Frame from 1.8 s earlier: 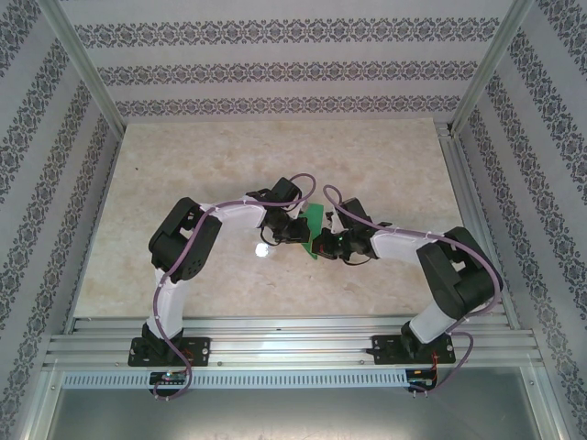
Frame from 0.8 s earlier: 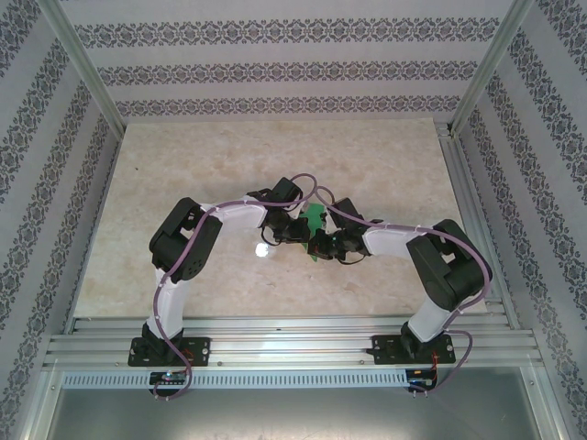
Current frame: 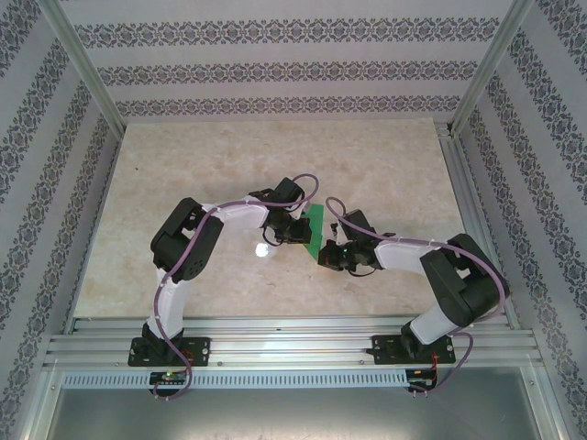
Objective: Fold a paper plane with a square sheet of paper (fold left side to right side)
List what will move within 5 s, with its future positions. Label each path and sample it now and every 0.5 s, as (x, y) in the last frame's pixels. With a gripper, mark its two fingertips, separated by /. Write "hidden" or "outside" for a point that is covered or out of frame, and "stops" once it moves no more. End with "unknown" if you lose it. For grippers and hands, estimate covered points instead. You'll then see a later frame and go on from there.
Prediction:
robot's left gripper: (306, 243)/(308, 243) (306, 243)/(308, 243) (306, 242)/(309, 242) (304, 230)/(308, 230) (307, 247)/(308, 246) (310, 251)/(311, 250) (309, 237)/(311, 237) (306, 238)/(308, 238) (305, 237)/(307, 237) (295, 226)/(298, 226) (276, 208)/(279, 207)
robot's right gripper: (318, 263)/(318, 263) (311, 251)/(311, 251) (313, 258)/(313, 258) stops

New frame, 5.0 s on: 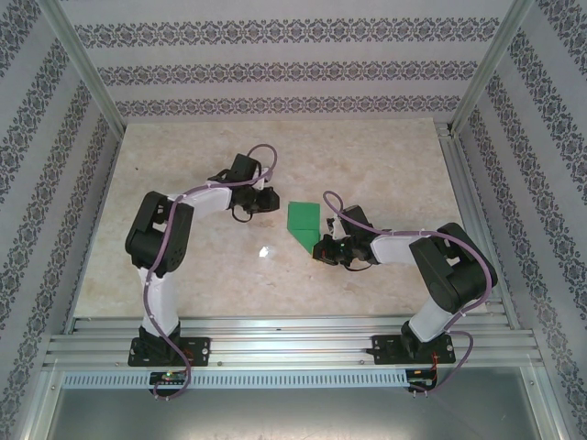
robot's left gripper: (276, 207)/(279, 207) (298, 234)/(300, 234) (299, 235)/(300, 234) (299, 235)/(300, 235) (299, 233)/(300, 233) (300, 232)/(300, 232) (303, 235)/(303, 235) (297, 222)/(306, 222) (263, 231)/(276, 229) (255, 232)/(268, 230) (245, 225)/(261, 223)
robot's right gripper: (313, 257)/(313, 257) (313, 257)/(313, 257) (317, 258)/(317, 258) (305, 240)/(305, 240) (299, 243)/(299, 243) (305, 244)/(305, 244) (325, 257)/(325, 257) (327, 229)/(336, 232) (315, 226)/(322, 227) (311, 233)/(311, 233) (300, 223)/(300, 223)

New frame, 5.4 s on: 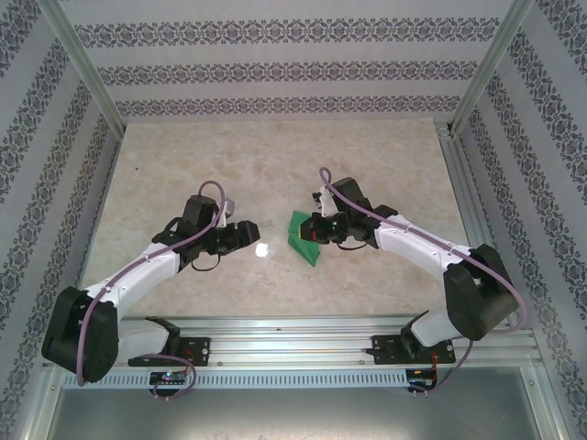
green paper sheet: (305, 236) (313, 239) (314, 239) (314, 240) (315, 240) (306, 231) (289, 236) (269, 254) stops
robot's left gripper: (244, 242)/(259, 235) (277, 244)/(285, 236) (291, 248)/(298, 241) (296, 244)/(302, 237) (302, 242)/(305, 239) (299, 231)/(299, 231) (272, 236)/(273, 236) (258, 252)/(259, 252) stops
robot's right gripper: (299, 236)/(299, 236) (310, 245)/(310, 245) (318, 243)/(318, 243) (319, 245)/(319, 245) (320, 243)/(320, 243) (336, 233)/(344, 236) (331, 237)/(339, 239) (283, 260)/(293, 257) (266, 269)/(279, 263) (269, 273)/(279, 268) (269, 273)/(281, 268)

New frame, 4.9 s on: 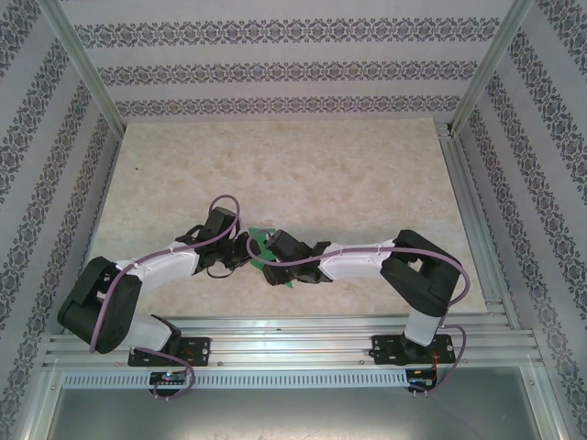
robot's left gripper: (257, 255)/(259, 253) (257, 255)/(257, 255) (254, 255)/(255, 255) (253, 253)/(253, 253) (254, 254)/(254, 253) (243, 251)/(254, 238) (230, 255)/(237, 248) (248, 258)/(248, 257) (260, 258)/(260, 258) stops
robot's right gripper: (269, 274)/(280, 268) (279, 268)/(293, 260) (273, 267)/(284, 255) (262, 275)/(272, 261) (266, 269)/(272, 261) (273, 266)/(274, 265) (276, 266)/(278, 264) (276, 264)/(277, 263) (273, 263)/(275, 262) (267, 259)/(272, 256) (268, 251)/(268, 251)

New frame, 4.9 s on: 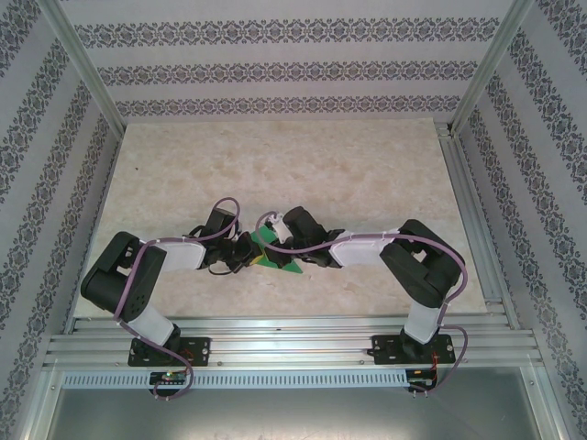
robot's left gripper: (262, 257)/(262, 256) (262, 257)/(262, 256) (262, 257)/(262, 256) (261, 257)/(261, 256) (256, 236)/(256, 236) (265, 237)/(265, 237) (270, 236)/(270, 236) (266, 242)/(266, 241) (265, 234)/(265, 233) (270, 242)/(270, 242) (267, 246)/(267, 246)
robot's right gripper: (266, 253)/(267, 252) (275, 249)/(275, 249) stops

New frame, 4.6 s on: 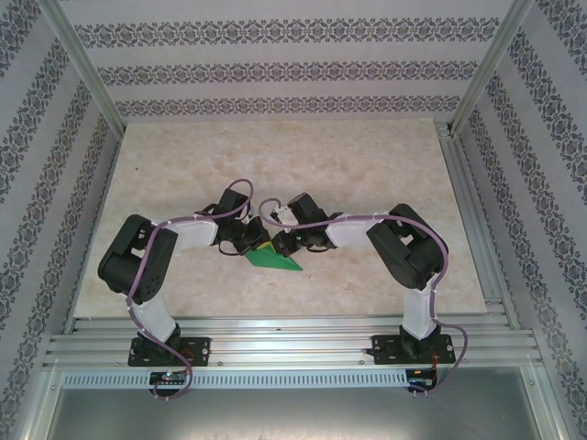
robot's left gripper: (269, 243)/(270, 242) (266, 246)/(267, 246) (266, 246)/(267, 246) (266, 246)/(267, 246) (266, 246)/(267, 246) (266, 246)/(267, 246) (266, 246)/(266, 246) (266, 246)/(266, 246) (251, 235)/(264, 227) (234, 232)/(241, 226) (241, 249)/(244, 246)
robot's right gripper: (273, 248)/(273, 248) (274, 248)/(276, 247) (281, 251)/(283, 251) (271, 257)/(274, 257) (279, 260)/(282, 260) (287, 257)/(293, 257) (287, 259)/(293, 259) (284, 261)/(288, 261) (286, 264)/(286, 264) (282, 253)/(282, 253) (271, 261)/(279, 262)

